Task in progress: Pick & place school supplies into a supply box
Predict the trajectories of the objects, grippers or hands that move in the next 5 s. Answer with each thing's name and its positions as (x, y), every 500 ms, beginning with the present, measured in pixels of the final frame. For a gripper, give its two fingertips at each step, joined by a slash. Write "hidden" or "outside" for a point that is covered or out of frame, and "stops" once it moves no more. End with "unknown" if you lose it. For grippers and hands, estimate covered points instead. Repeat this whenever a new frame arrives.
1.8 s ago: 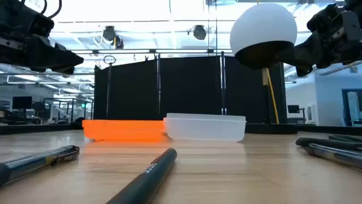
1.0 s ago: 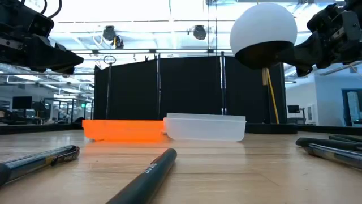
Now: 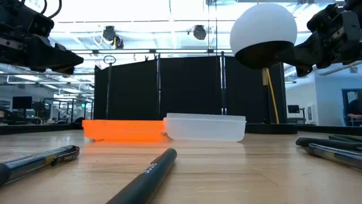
robot's left gripper: (83, 61)/(78, 60) (83, 61)/(78, 60) (83, 61)/(78, 60) (83, 61)/(78, 60) (83, 61)/(78, 60) (84, 56)/(80, 54) (84, 61)/(80, 58) (83, 62)/(79, 60) (83, 61)/(79, 59) (83, 61)/(79, 59) (85, 50)/(81, 48)
robot's right gripper: (278, 73)/(278, 73) (278, 73)/(278, 73) (278, 73)/(278, 73) (278, 73)/(278, 73) (277, 68)/(277, 68) (277, 65)/(277, 65) (267, 6)/(267, 6) outside (304, 9)/(304, 9) (287, 53)/(300, 55) (282, 83)/(304, 83)

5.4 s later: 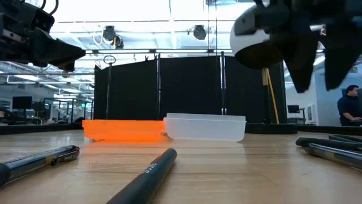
black scissors: (338, 143) (338, 143) (339, 143) (339, 144) (339, 145) (335, 140) (311, 115) (255, 96) (199, 78) (209, 104) (205, 116)
robot's right gripper: (304, 109)/(329, 106) (321, 152)/(348, 147) (325, 160)/(352, 156) (343, 196)/outside outside (350, 188)/(359, 185) (286, 122)/(294, 124) (198, 83)/(204, 87) (195, 87)/(200, 90) (197, 112)/(202, 114) (197, 125)/(203, 127)

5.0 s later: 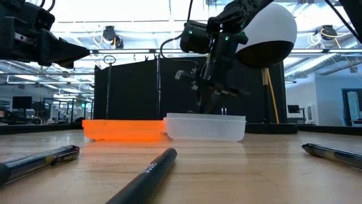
black scissors: (205, 116) (206, 123) (207, 130) (208, 135) stops
robot's left gripper: (90, 52)/(87, 51) (90, 52)/(87, 51) (90, 53)/(86, 51) (91, 63)/(89, 62) (92, 59)/(90, 58) (92, 59)/(90, 56) (95, 65)/(93, 62) (93, 66)/(91, 62) (94, 32)/(92, 28) outside outside
robot's right gripper: (197, 125)/(203, 127) (195, 128)/(207, 131) (189, 95)/(201, 101) (191, 20)/(193, 23) (189, 25)/(189, 25) (246, 37)/(246, 37) (271, 42)/(271, 42) (274, 44)/(274, 44) (274, 44)/(274, 44) (274, 47)/(274, 47) (274, 44)/(274, 44)

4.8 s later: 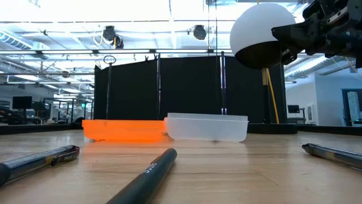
pink highlighter: hidden hidden hidden hidden hidden hidden hidden hidden (105, 18) (182, 70) (199, 101)
robot's left gripper: outside outside outside outside outside outside outside (34, 56)/(35, 55) (151, 12)/(152, 10) (205, 63)/(205, 62) (207, 94)/(207, 93)
robot's right gripper: (274, 47)/(274, 47) (275, 42)/(275, 42) (275, 42)/(275, 42) (274, 42)/(274, 42) (274, 44)/(274, 44) (274, 44)/(274, 44) (274, 44)/(274, 44) (274, 44)/(274, 44) (274, 42)/(274, 42) (275, 37)/(275, 37) (275, 37)/(275, 37)

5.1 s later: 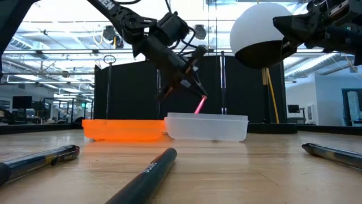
pink highlighter: (200, 107) (196, 110) (192, 113) (188, 129) (189, 132) stops
robot's left gripper: (207, 97)/(207, 96) (202, 103)/(202, 103) (199, 106)/(200, 105) (198, 128)/(199, 127) (199, 116)/(205, 113) (192, 82)/(199, 75) (135, 36)/(135, 36) (109, 57)/(108, 56) (105, 64)/(104, 63) (101, 58)/(100, 57) outside
robot's right gripper: (275, 37)/(275, 37) (275, 37)/(275, 37) (276, 33)/(276, 33) (275, 33)/(275, 33) (274, 41)/(274, 41) (274, 45)/(274, 45) (274, 54)/(274, 54) (270, 56)/(270, 56) (270, 54)/(270, 54) (281, 49)/(281, 49) (289, 35)/(289, 35)

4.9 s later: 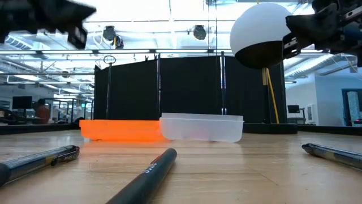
robot's left gripper: (96, 8)/(95, 7) outside outside outside (75, 41)/(74, 40) (77, 58)/(76, 57) (82, 69)/(82, 69) (85, 81)/(85, 81) (89, 80)/(89, 80) (74, 77)/(74, 77) (22, 64)/(22, 63)
robot's right gripper: (289, 37)/(289, 37) (289, 36)/(289, 36) (289, 38)/(289, 38) (289, 38)/(289, 38) (282, 42)/(282, 42) (272, 51)/(272, 51) (274, 45)/(274, 45) (277, 39)/(277, 39) (278, 26)/(278, 26) (280, 21)/(280, 21) (281, 17)/(281, 17)

